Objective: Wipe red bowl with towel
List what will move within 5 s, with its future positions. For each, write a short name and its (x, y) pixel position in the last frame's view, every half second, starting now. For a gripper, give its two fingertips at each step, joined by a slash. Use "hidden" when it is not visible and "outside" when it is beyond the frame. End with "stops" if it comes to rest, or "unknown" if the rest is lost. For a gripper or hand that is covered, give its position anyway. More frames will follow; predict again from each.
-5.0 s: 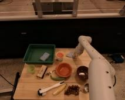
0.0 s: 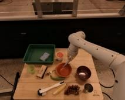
light blue towel: (66, 63) (66, 64) (66, 65) (66, 66) (66, 67) (66, 68) (66, 69) (66, 70) (66, 71) (66, 72) (65, 73)
robot's right gripper: (70, 61)/(69, 61) (68, 64)/(67, 64) (68, 67)/(67, 67) (67, 69)/(66, 68) (65, 70)/(65, 70) (64, 71)/(63, 71) (65, 72)/(64, 72) (65, 73)/(64, 73) (64, 73)/(64, 73) (64, 74)/(64, 74) (67, 72)/(66, 72)

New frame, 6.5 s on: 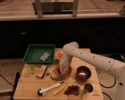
light blue towel: (64, 72) (63, 71) (63, 69) (64, 69) (66, 70) (69, 72) (68, 69) (64, 70) (64, 72) (66, 71) (67, 71)
robot's right gripper: (62, 72)/(61, 72) (68, 72)/(68, 72) (68, 67)/(67, 67) (62, 68)/(61, 67) (64, 75)/(63, 75) (73, 74)/(72, 74) (71, 69)/(70, 69) (65, 68)/(65, 68) (63, 73)/(62, 73) (69, 73)/(69, 73) (68, 68)/(67, 68)

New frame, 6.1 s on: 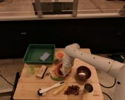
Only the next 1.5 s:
light blue towel: (64, 72) (64, 70) (62, 70) (62, 72)
robot's right gripper: (64, 74)/(63, 74) (68, 69)/(67, 69) (64, 68)/(63, 68) (62, 72)/(61, 72)

